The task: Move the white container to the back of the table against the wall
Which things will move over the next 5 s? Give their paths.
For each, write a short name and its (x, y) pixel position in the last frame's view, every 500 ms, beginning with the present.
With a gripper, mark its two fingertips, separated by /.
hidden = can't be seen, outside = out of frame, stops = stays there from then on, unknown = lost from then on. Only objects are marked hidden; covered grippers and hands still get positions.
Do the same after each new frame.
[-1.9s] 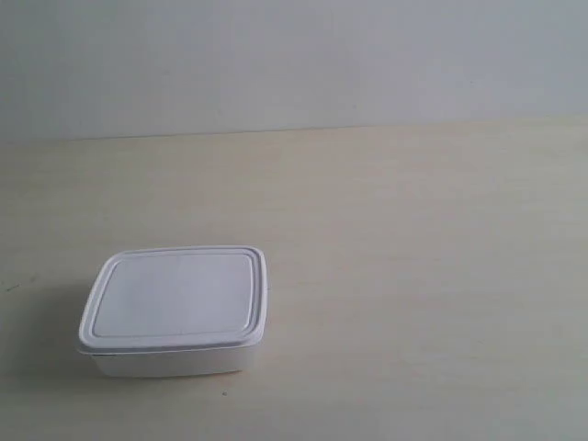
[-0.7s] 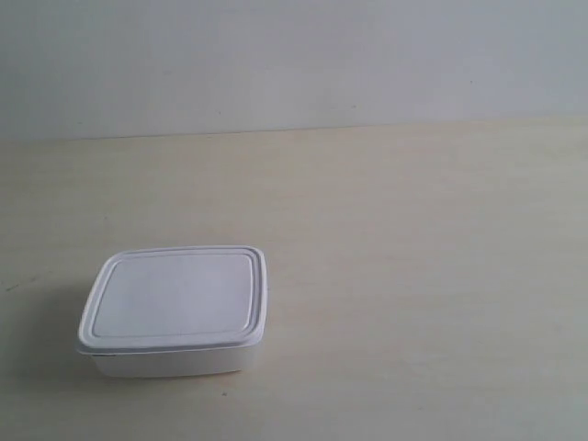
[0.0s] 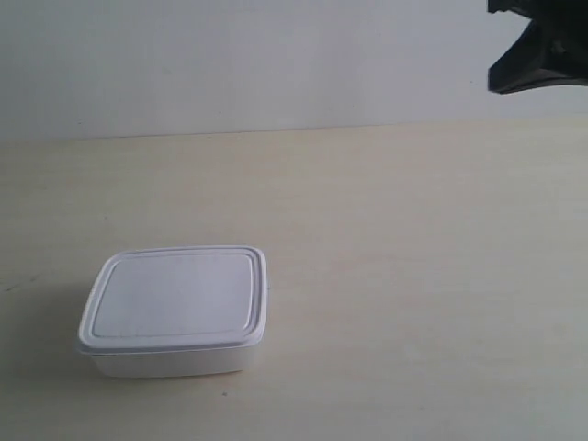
white lidded container: (174, 311) (174, 311) (174, 311) (174, 311) (174, 311) (173, 304) (172, 296) (177, 284) (183, 274) (190, 261) (198, 245)
robot's left gripper: outside (11, 338)/(12, 337) (34, 376)/(35, 376) (76, 401)/(77, 401) (118, 376)/(118, 376) (120, 375)/(120, 375) (113, 356)/(113, 356) (123, 330)/(123, 330) (122, 333)/(123, 333) (129, 305)/(130, 305) (137, 296)/(137, 296)
robot's right gripper: (486, 86)/(486, 86) (325, 207)/(326, 207) (262, 324)/(263, 324) (233, 364)/(234, 364) (234, 375)/(235, 375) (234, 366)/(234, 366) (232, 344)/(233, 344) (235, 341)/(236, 341) (238, 322)/(238, 322) (243, 314)/(244, 314) (229, 297)/(230, 297)

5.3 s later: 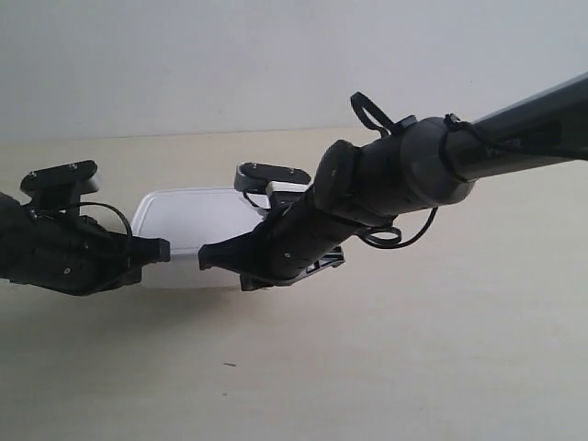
white lidded container: (202, 237) (210, 226) (217, 218) (209, 210) (204, 193) (210, 179) (211, 166) (214, 158) (213, 153) (211, 150) (216, 145)
robot's left gripper: (142, 274)/(142, 274) (155, 270)/(156, 270) (163, 259)/(164, 259) (157, 252)/(158, 251) (168, 223)/(168, 223) (177, 213)/(178, 213) (189, 203)/(189, 203) (193, 189)/(194, 189) (199, 184)/(199, 184) (180, 181)/(180, 181) (206, 165)/(206, 165)
robot's right gripper: (241, 286)/(242, 286) (261, 266)/(261, 266) (286, 247)/(287, 247) (269, 235)/(269, 235) (258, 219)/(258, 219) (260, 205)/(260, 205) (246, 179)/(246, 179) (245, 179)/(245, 179) (245, 177)/(245, 177) (247, 200)/(247, 200) (261, 196)/(261, 196)

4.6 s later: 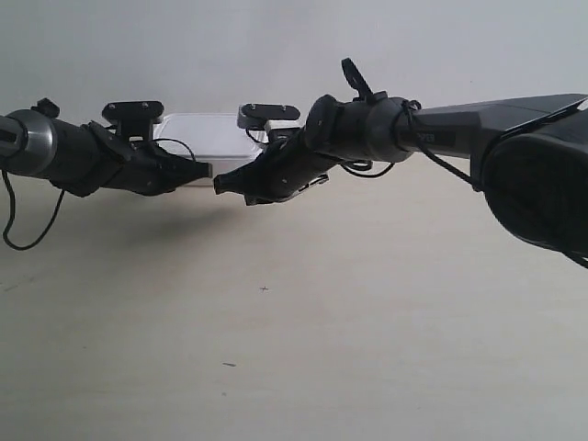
white lidded container: (210, 150) (218, 143) (220, 140) stops
robot's left gripper: (183, 178)/(183, 178) (213, 170)/(213, 170) (222, 156)/(222, 156) (241, 162)/(241, 162) (243, 165)/(243, 165) (230, 164)/(230, 164) (156, 149)/(156, 149) (79, 123)/(80, 123) outside outside outside
robot's right gripper: (248, 200)/(248, 200) (262, 195)/(262, 195) (265, 178)/(266, 178) (267, 182)/(267, 181) (267, 181)/(267, 180) (267, 174)/(267, 174) (265, 177)/(265, 177) (308, 173)/(308, 173) (422, 108)/(423, 108) (461, 72)/(462, 71) (449, 86)/(450, 86)

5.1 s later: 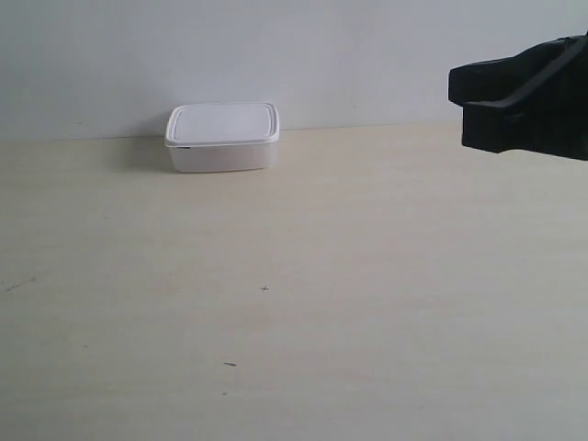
robot's right gripper: (449, 86)/(450, 86) (450, 85)/(451, 85) (531, 129)/(531, 128) (556, 261)/(556, 261) outside stops

